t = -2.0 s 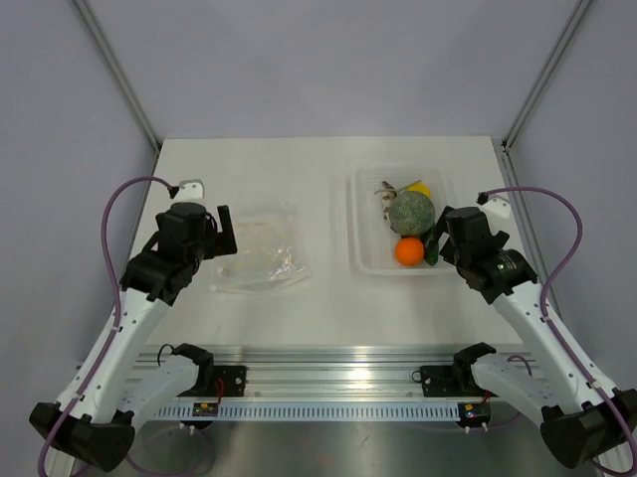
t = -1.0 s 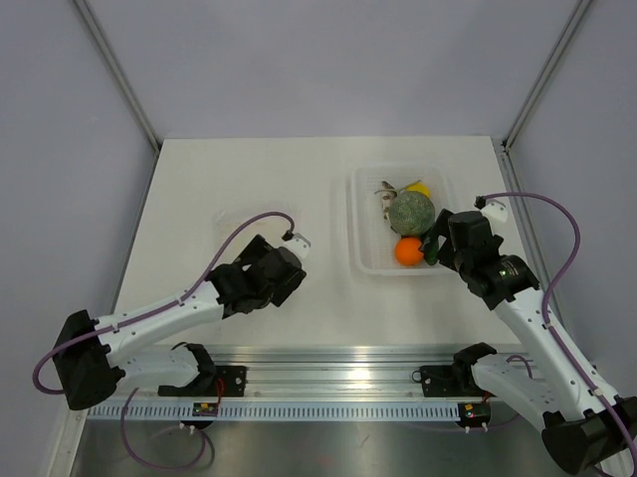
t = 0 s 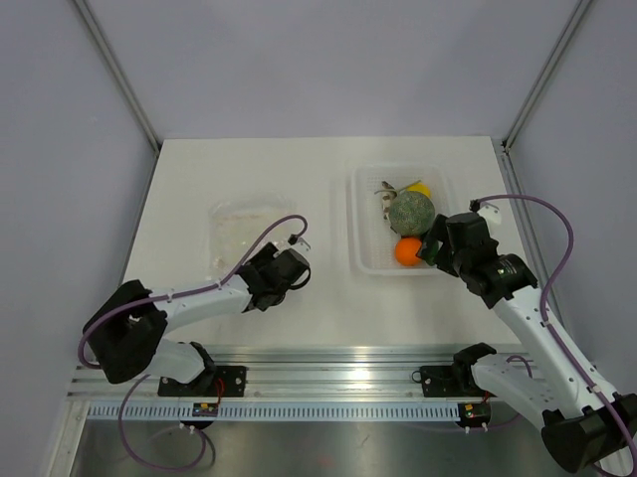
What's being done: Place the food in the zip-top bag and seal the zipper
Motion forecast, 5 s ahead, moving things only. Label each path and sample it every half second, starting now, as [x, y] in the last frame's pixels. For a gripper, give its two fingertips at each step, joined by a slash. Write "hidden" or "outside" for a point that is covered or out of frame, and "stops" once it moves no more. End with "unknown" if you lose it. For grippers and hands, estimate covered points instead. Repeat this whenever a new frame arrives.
clear zip-top bag: [255, 241] [250, 236] [250, 236] [248, 232] [246, 228] [246, 219] [273, 224] [289, 238] [298, 234] [310, 232] [303, 231]
robot's left gripper: [249, 262]/[260, 272] [271, 228]/[271, 228] [240, 247]/[259, 258] [241, 256]/[256, 272] [244, 242]/[255, 254] [250, 232]/[250, 232] [267, 220]/[267, 220] [293, 232]/[293, 232] [286, 230]/[291, 231] [286, 254]/[308, 257] [283, 237]/[283, 237]
robot's right gripper: [423, 247]/[455, 263] [416, 255]/[447, 269] [394, 259]/[423, 272] [393, 258]/[421, 271] [392, 257]/[420, 270] [390, 257]/[419, 271] [364, 253]/[393, 261] [310, 251]/[341, 252] [323, 249]/[323, 249] [321, 237]/[321, 237] [324, 244]/[324, 244]

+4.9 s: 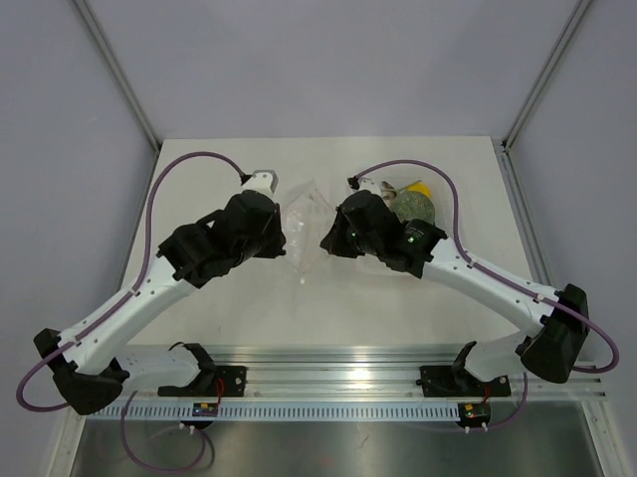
clear zip-top bag: [303, 230] [303, 238] [297, 245] [300, 245] stops
green netted melon with stem: [411, 214] [411, 214] [411, 214] [411, 214] [411, 214] [394, 225] [384, 226] [383, 226] [382, 224] [380, 213] [383, 230]
robot's left gripper: [284, 239]/[284, 239] [288, 247]/[288, 247] [297, 249]/[297, 249] [303, 246]/[303, 246] [303, 246]/[303, 246] [303, 247]/[303, 247] [302, 247]/[302, 247] [301, 246]/[301, 246] [300, 248]/[300, 248] [301, 248]/[301, 248] [306, 247]/[306, 247]
robot's right gripper: [323, 244]/[323, 244] [330, 253]/[330, 253] [333, 254]/[354, 257] [393, 211]/[422, 219] [419, 196]/[451, 207] [389, 211]/[416, 222] [393, 200]/[419, 206] [373, 194]/[400, 190] [382, 205]/[382, 205] [404, 184]/[404, 184] [420, 198]/[426, 201]

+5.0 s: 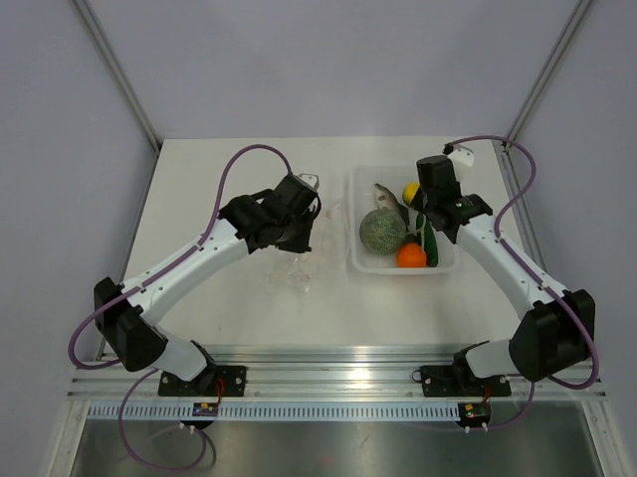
orange: [411, 256] [410, 256] [410, 256] [410, 256] [411, 256] [406, 231] [361, 225] [324, 249] [291, 252] stops
robot's left gripper: [306, 247]/[306, 247] [307, 247]/[307, 247] [309, 242]/[309, 242] [310, 242]/[310, 242] [309, 242]/[309, 242] [311, 240]/[311, 240] [314, 237]/[314, 237] stops
robot's right gripper: [421, 197]/[426, 200] [422, 224]/[435, 232] [409, 232]/[432, 245] [403, 253]/[429, 261] [400, 254]/[423, 261] [408, 224]/[432, 232] [350, 227]/[374, 229] [321, 227]/[352, 230] [378, 210]/[399, 217] [411, 242]/[426, 256] [404, 223]/[417, 238]

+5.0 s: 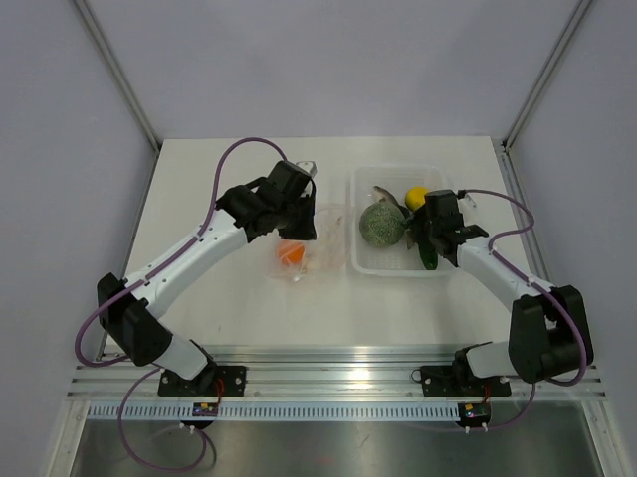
clear zip-top bag: [309, 241] [309, 239] [305, 238] [297, 236] [306, 235] stops
orange: [291, 251] [292, 251] [284, 252] [274, 258] [285, 252] [292, 250] stops
robot's left gripper: [315, 236]/[315, 236] [319, 231]/[319, 231] [311, 228]/[311, 228] [285, 224]/[285, 224] [302, 227]/[302, 227] [308, 228]/[308, 228] stops
robot's right gripper: [404, 222]/[417, 238] [354, 224]/[377, 232] [352, 245]/[352, 245] [343, 223]/[343, 223] [353, 226]/[359, 227] [374, 211]/[392, 219] [421, 228]/[434, 241] [421, 220]/[431, 229] [414, 225]/[419, 229] [411, 228]/[421, 236] [421, 237]/[421, 237]

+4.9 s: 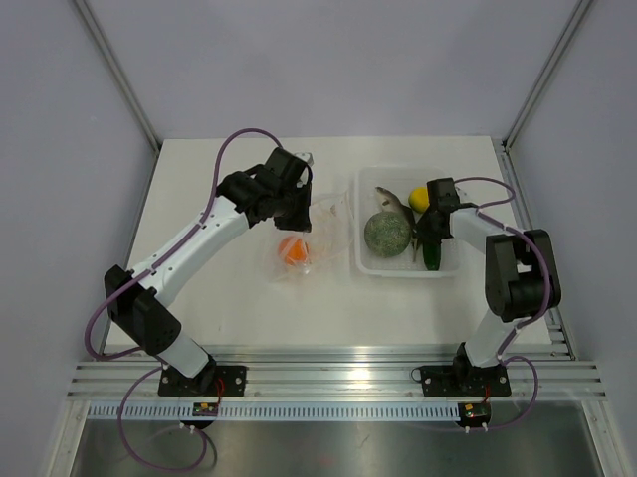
orange: [294, 251] [295, 252] [296, 252] [296, 252] [296, 252] [295, 253] [292, 254] [294, 255] [300, 256] [293, 265] [291, 266]
green netted melon with stem: [387, 234] [401, 232] [407, 236] [412, 233] [403, 226] [365, 230] [349, 233] [342, 232] [338, 230] [323, 248] [319, 251]
robot's left gripper: [310, 228]/[310, 228] [310, 230]/[310, 230] [312, 230]/[312, 230] [314, 229]/[314, 229] [315, 230]/[315, 230] [315, 230]/[315, 230] [316, 231]/[316, 231] [319, 228]/[319, 228] [321, 228]/[321, 228] [326, 223]/[326, 223] [326, 225]/[326, 225]
robot's right gripper: [419, 237]/[419, 237] [438, 213]/[438, 213] [447, 214]/[447, 214] [454, 213]/[454, 213] [455, 197]/[455, 197] [398, 191]/[398, 191] [382, 197]/[382, 197] [382, 199]/[382, 199] [376, 198]/[376, 198] [350, 214]/[350, 214] [342, 211]/[361, 216]

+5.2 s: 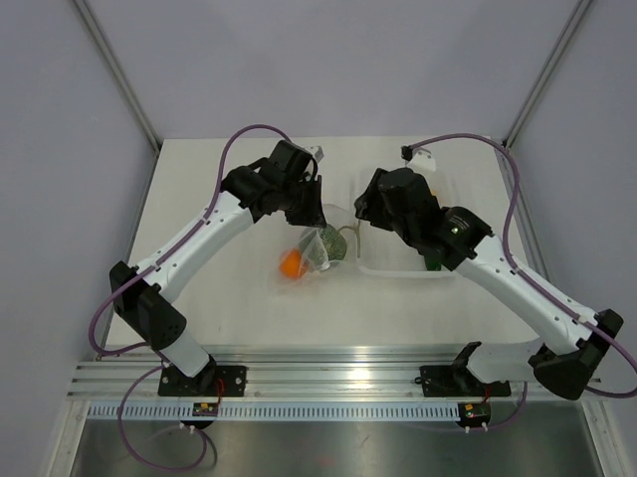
clear zip-top bag: [318, 243] [318, 243] [316, 242] [312, 208] [311, 207] [308, 231] [299, 231] [299, 230] [301, 231] [305, 234] [305, 234]
orange: [293, 264] [292, 265] [289, 263] [298, 230] [296, 241] [290, 256] [275, 262] [270, 265] [271, 265] [278, 269] [279, 269]
green netted melon with stem: [322, 246] [322, 247] [320, 244] [315, 207] [315, 204] [314, 229] [299, 231] [291, 232] [292, 232] [298, 236] [298, 236]
robot's left gripper: [326, 224]/[326, 224] [325, 224]/[325, 224] [319, 222]/[319, 222] [296, 199]/[296, 199] [293, 184]/[293, 184] [295, 204]/[295, 204] [289, 213]/[289, 213] stops
robot's right gripper: [357, 202]/[376, 208] [363, 240]/[385, 244] [362, 240]/[362, 240] [338, 206]/[338, 206] [335, 193]/[335, 193] [340, 228]/[340, 228] [342, 230]/[342, 230] [355, 198]/[379, 201] [401, 220]/[422, 221] [397, 231]/[417, 226] [408, 231]/[408, 231]

